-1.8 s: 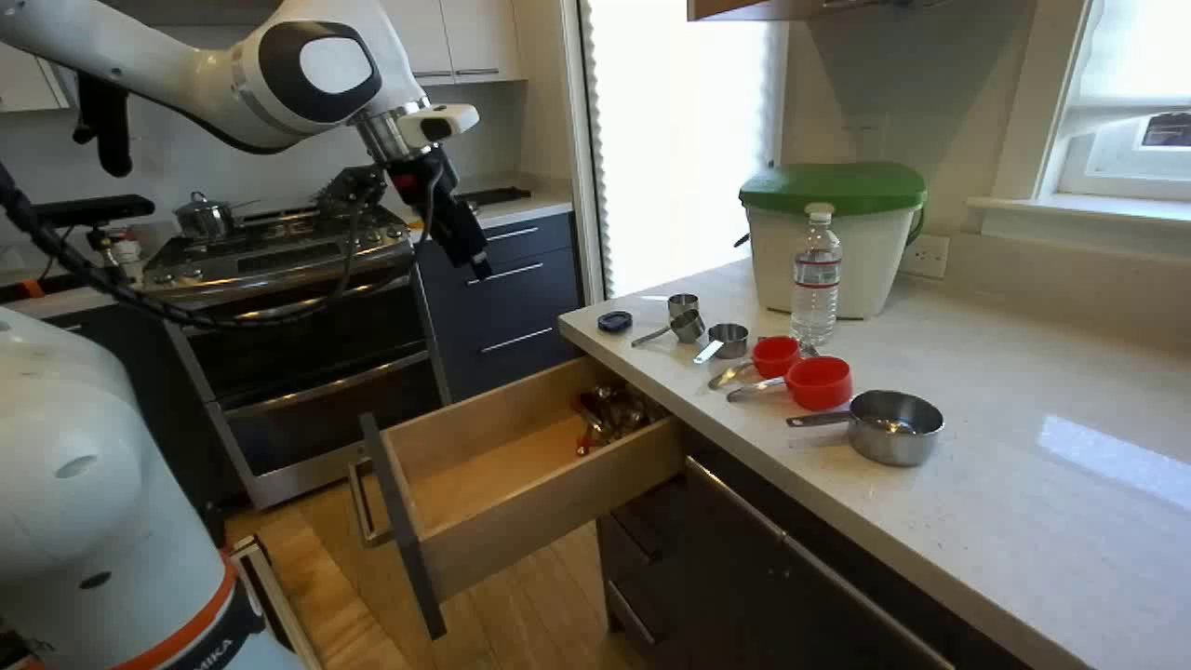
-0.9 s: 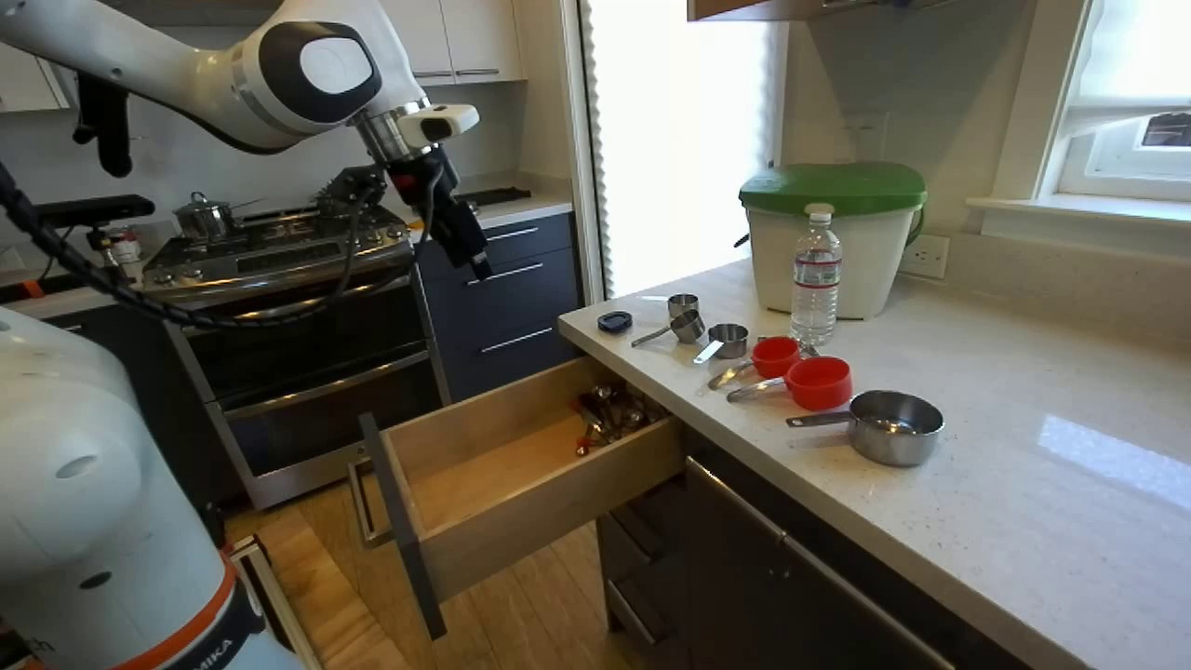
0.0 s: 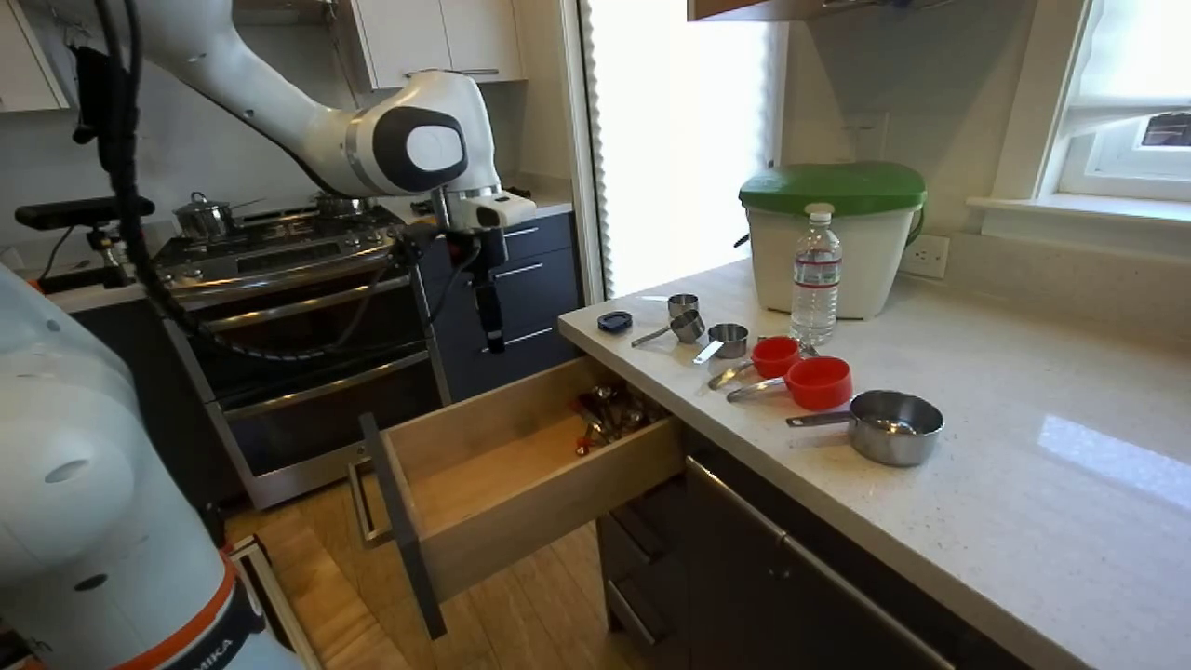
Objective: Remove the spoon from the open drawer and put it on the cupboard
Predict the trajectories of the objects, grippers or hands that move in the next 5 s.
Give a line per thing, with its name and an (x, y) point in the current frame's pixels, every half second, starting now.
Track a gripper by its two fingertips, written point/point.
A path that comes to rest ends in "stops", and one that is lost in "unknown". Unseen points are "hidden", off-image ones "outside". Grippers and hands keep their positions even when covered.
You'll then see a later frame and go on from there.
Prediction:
gripper: (501, 352)/(496, 331) (522, 380)/(517, 353) (532, 400)/(528, 371) (536, 401)/(531, 372) (548, 423)/(543, 396) (568, 434)/(564, 416) (586, 440)/(583, 426) (596, 443)/(595, 437) stops

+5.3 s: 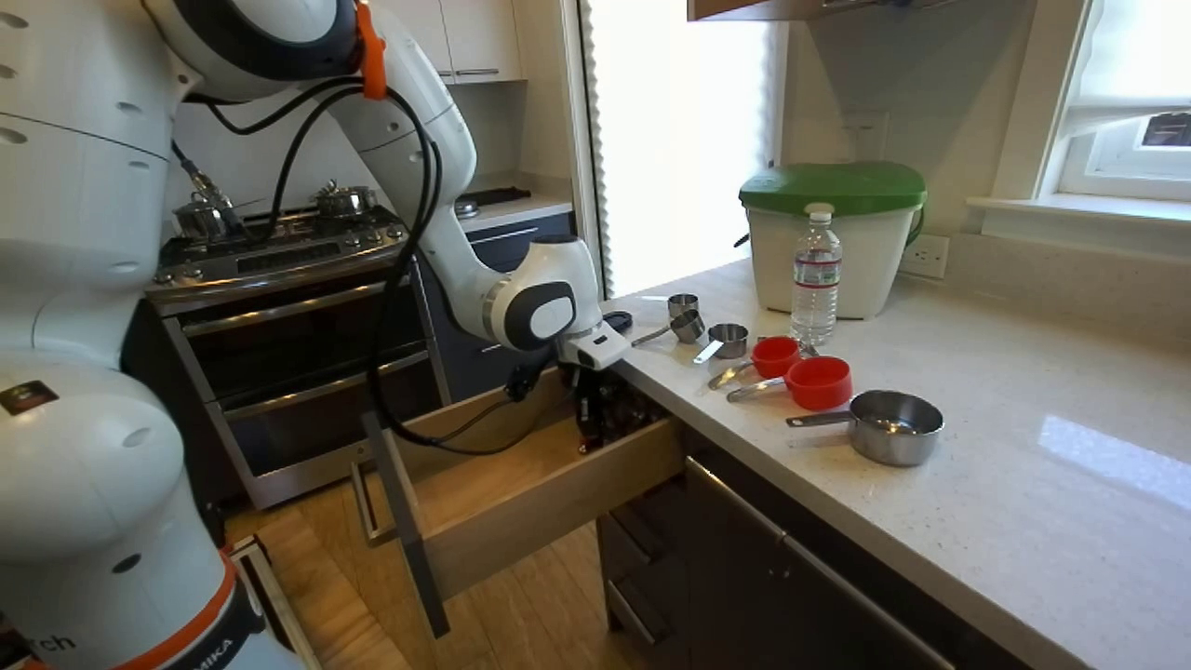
small red-tipped spoon: (605, 439) (601, 441) (603, 441) (598, 443) (576, 438) (552, 426) (533, 413) (528, 378) (552, 343) (579, 314) (605, 291)
gripper: (596, 445)/(597, 436) (595, 452)/(596, 433) (597, 442)/(598, 436) (596, 442)/(596, 437) (566, 444)/(566, 439) (531, 440)/(530, 435) (507, 429)/(505, 423) (510, 388)/(507, 382) (537, 328)/(532, 323) (568, 295)/(563, 291) (594, 300)/(589, 297)

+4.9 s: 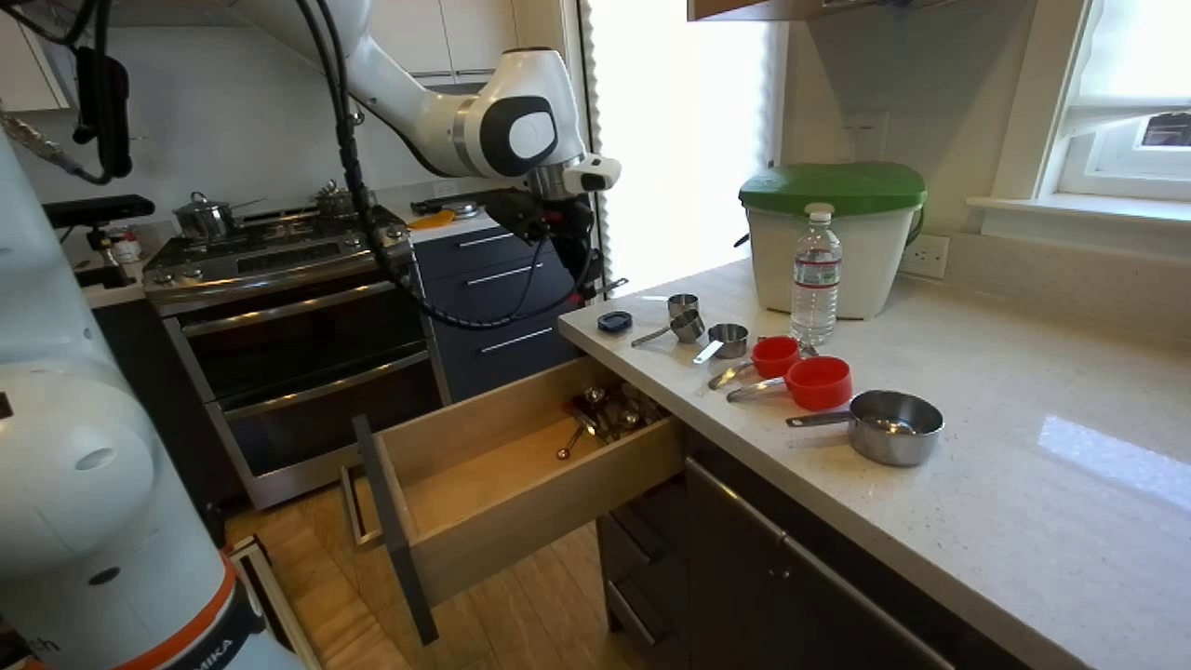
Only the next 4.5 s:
small red-tipped spoon: (603, 289) (617, 306) (629, 320) (631, 326) (632, 331) stops
gripper: (591, 298)/(587, 295) (609, 315)/(605, 312) (621, 327)/(616, 324) (624, 335)/(619, 332) (626, 338)/(622, 334) (629, 339)/(618, 332) (634, 330)/(620, 321) (612, 330)/(591, 315) (549, 352)/(526, 328) (534, 355)/(510, 329)

